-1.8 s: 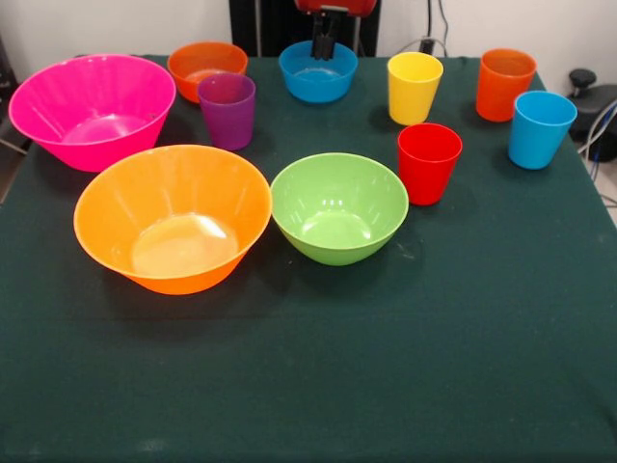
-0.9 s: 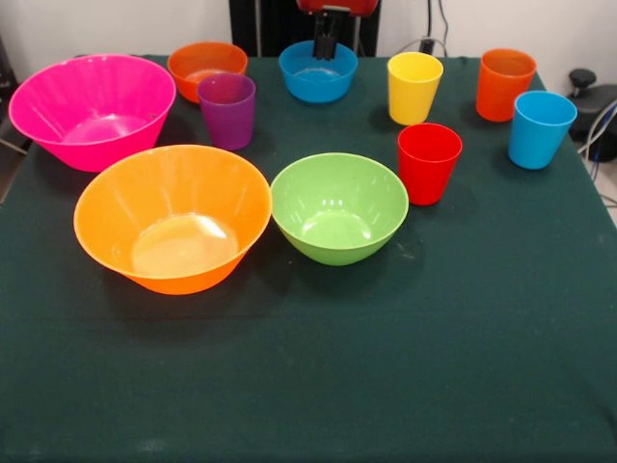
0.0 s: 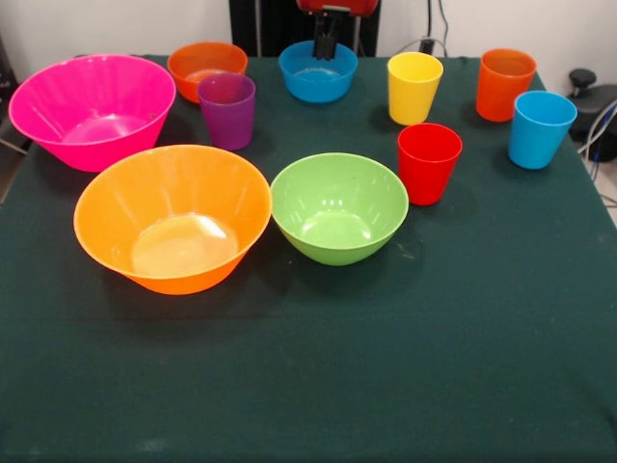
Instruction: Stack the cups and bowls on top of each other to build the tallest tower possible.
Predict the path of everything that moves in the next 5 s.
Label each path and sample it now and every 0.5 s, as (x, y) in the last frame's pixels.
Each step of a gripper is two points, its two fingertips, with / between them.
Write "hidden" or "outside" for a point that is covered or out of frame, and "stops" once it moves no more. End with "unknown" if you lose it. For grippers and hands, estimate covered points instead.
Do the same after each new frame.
robot gripper: (318, 58)/(328, 59) (318, 58)/(328, 59) (318, 58)/(328, 59) (305, 57)/(342, 61) (304, 57)/(343, 61) (305, 54)/(345, 58) (325, 42)/(366, 46) (349, 37)/(391, 42) (344, 44)/(384, 49) (333, 48)/(373, 53) (330, 53)/(369, 58)

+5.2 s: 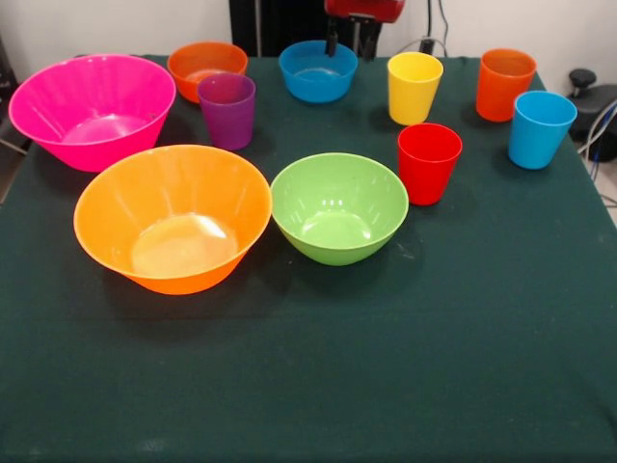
robot gripper: (330, 55)/(368, 60) (329, 64)/(367, 69) (328, 66)/(366, 70) stops

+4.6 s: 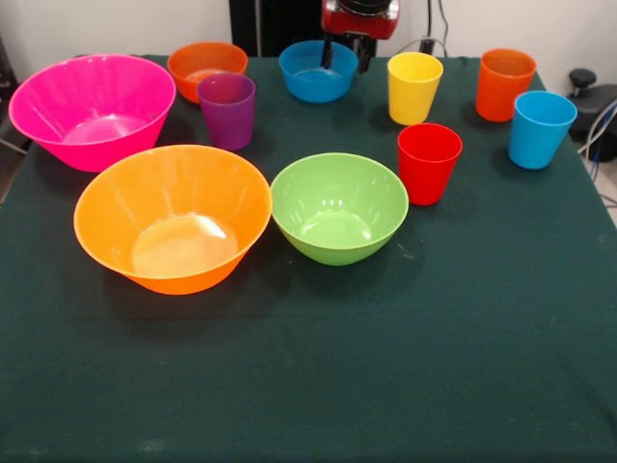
robot gripper: (326, 68)/(362, 72) (325, 68)/(362, 72) (324, 68)/(361, 72) (324, 68)/(360, 72) (321, 67)/(358, 72) (320, 67)/(357, 73) (322, 70)/(359, 75) (321, 74)/(358, 79) (321, 78)/(356, 87) stops

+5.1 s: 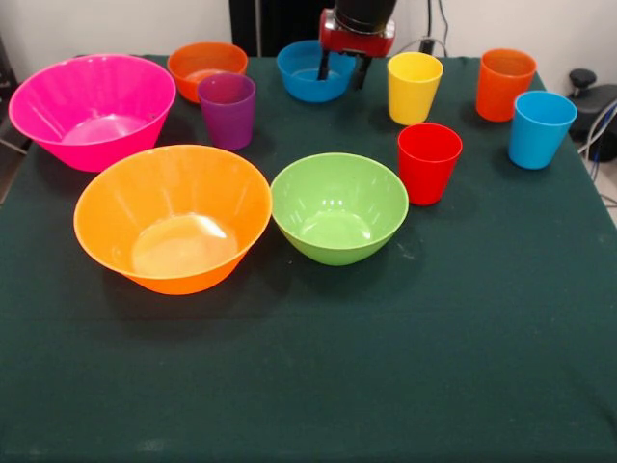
blue bowl: (316, 70) (312, 70) (311, 70) (311, 70) (313, 71) (305, 70) (303, 70) (300, 72) (296, 67) (305, 43) (315, 29)
robot gripper: (322, 79)/(357, 89) (328, 77)/(351, 88) (324, 78)/(356, 89) (322, 78)/(358, 92) (330, 78)/(349, 92) (329, 79)/(342, 88) (328, 79)/(341, 87) (326, 79)/(341, 86) (327, 71)/(340, 74) (336, 44)/(348, 48) (345, 26)/(357, 34)

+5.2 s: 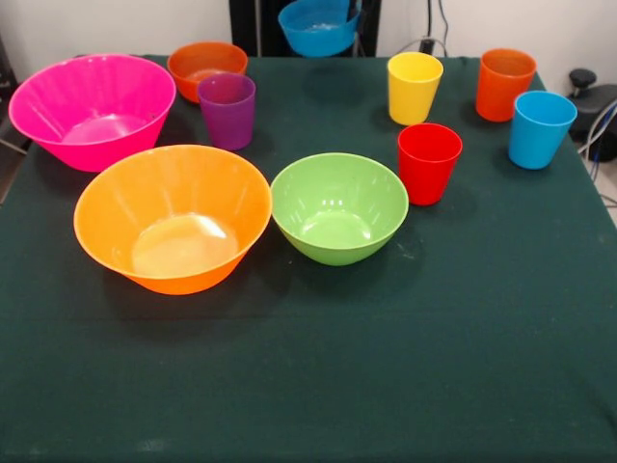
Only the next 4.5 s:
blue bowl: (319, 26) (322, 21) (319, 15) (314, 20) (314, 35) (312, 45) (311, 48) (310, 47) (307, 56) (305, 74)
robot gripper: (349, 20)/(360, 32) (350, 16)/(362, 30) (346, 14)/(358, 26) (341, 23)/(353, 31) (342, 40)/(354, 49) (340, 50)/(354, 57) (339, 54)/(353, 60) (338, 53)/(352, 60) (336, 63)/(350, 70) (335, 81)/(349, 87)

